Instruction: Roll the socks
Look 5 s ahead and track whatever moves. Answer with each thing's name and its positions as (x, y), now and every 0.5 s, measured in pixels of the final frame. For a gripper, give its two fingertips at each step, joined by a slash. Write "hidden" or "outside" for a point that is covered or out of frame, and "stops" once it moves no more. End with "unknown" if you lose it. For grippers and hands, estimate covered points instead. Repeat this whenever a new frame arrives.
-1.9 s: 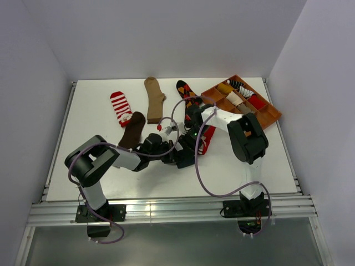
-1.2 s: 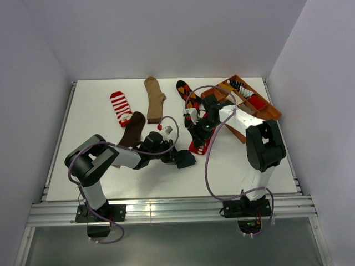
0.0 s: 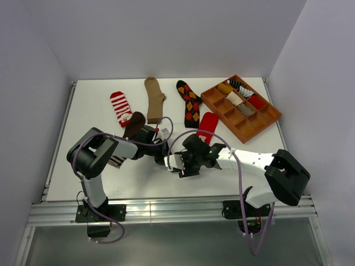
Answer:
robot's left gripper: (177, 165)/(177, 165) (177, 165)/(177, 165) (172, 164)/(174, 162) (164, 161)/(169, 159) (160, 156)/(167, 155) (166, 159)/(174, 159) (168, 157)/(176, 157) (174, 157)/(180, 158) (174, 158)/(179, 159) (173, 159)/(178, 160) (171, 165)/(177, 166)
robot's right gripper: (186, 173)/(183, 161) (183, 170)/(182, 163) (182, 166)/(181, 162) (183, 163)/(183, 161) stops

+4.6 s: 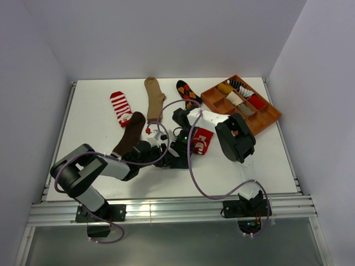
robot's left gripper: (173, 160)/(178, 160) (170, 167)/(175, 167) (170, 163)/(175, 164) (171, 162)/(177, 162) (173, 161)/(178, 161) (176, 161)/(176, 161) (177, 160)/(177, 160) (177, 158)/(177, 158) (175, 159)/(175, 159) (175, 162)/(175, 162) (175, 163)/(175, 163)
robot's right gripper: (185, 164)/(186, 162) (184, 163)/(185, 162) (184, 163)/(185, 162) (184, 164)/(185, 162) (184, 164)/(185, 162) (184, 164)/(185, 162) (184, 162)/(188, 157) (188, 150)/(192, 144) (197, 153)/(200, 143) (187, 166)/(186, 153) (183, 172)/(181, 158)

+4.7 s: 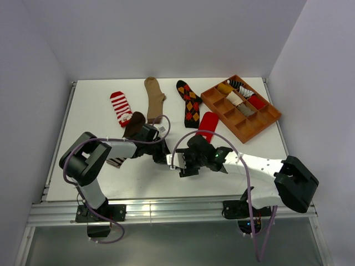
dark navy sock: (176, 160) (175, 161) (174, 161) (171, 162) (173, 153) (185, 130) (206, 98) (215, 89) (212, 93) (211, 96) (210, 99)
robot's left gripper: (175, 163)/(175, 163) (175, 164)/(175, 164) (176, 165)/(176, 165) (172, 166)/(175, 164) (159, 150)/(162, 147) (151, 143)/(154, 141) (152, 143)/(155, 140) stops
robot's right gripper: (184, 170)/(182, 157) (183, 172)/(181, 160) (182, 170)/(180, 160) (180, 168)/(179, 162) (181, 164)/(180, 158) (183, 140)/(183, 135) (214, 96)/(217, 93) (221, 91)/(225, 87) (218, 94)/(221, 90) (216, 98)/(218, 94) (216, 96)/(219, 92)

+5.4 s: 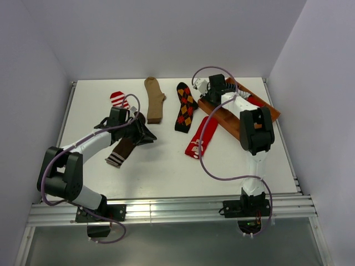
robot's right gripper: (213, 103)/(216, 99) (209, 99)/(212, 96) (212, 104)/(215, 101) (214, 105)/(217, 102) (215, 106)/(217, 102) (213, 107)/(215, 104) (212, 108)/(215, 105) (212, 108)/(215, 105) (210, 110)/(216, 105) (209, 108)/(216, 103) (210, 103)/(217, 98)

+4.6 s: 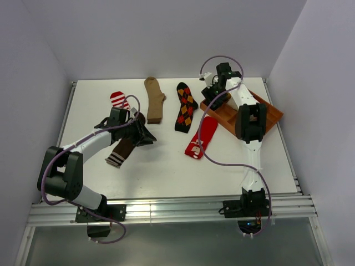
robot's left gripper: (153, 142)/(156, 139) (153, 142)/(156, 139) (153, 142)/(156, 139) (153, 142)/(156, 139) (153, 142)/(156, 139) (153, 142)/(156, 139) (153, 134)/(156, 131) (151, 127)/(154, 125) stops
robot's right gripper: (209, 108)/(216, 102) (211, 103)/(217, 97) (214, 104)/(216, 101) (214, 105)/(216, 103) (214, 106)/(216, 104) (209, 99)/(216, 94) (211, 122)/(217, 116) (194, 157)/(198, 149) (193, 158)/(197, 150) (193, 158)/(196, 150) (194, 159)/(196, 154)

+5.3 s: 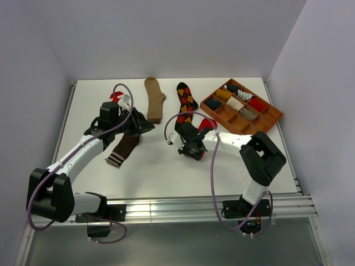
red sock with bear face: (200, 139) (190, 147) (192, 151) (193, 152) (194, 152) (193, 151) (193, 151) (190, 151) (186, 152) (183, 151) (181, 150)
robot's left gripper: (151, 128)/(154, 126) (153, 138)/(155, 137) (171, 147)/(172, 147) (181, 159)/(184, 159) (183, 163)/(186, 163) (184, 166)/(186, 166) (184, 167)/(185, 167) (185, 167)/(185, 167) (179, 170)/(179, 170) (178, 170)/(178, 170) (177, 168)/(177, 168)
robot's right gripper: (194, 158)/(195, 156) (183, 166)/(184, 164) (187, 170)/(187, 169) (187, 171)/(188, 171) (189, 170)/(189, 170) (190, 169)/(190, 169) (190, 169)/(191, 169) (191, 164)/(193, 162) (197, 152)/(200, 148) (193, 167)/(194, 159) (188, 178)/(187, 169)

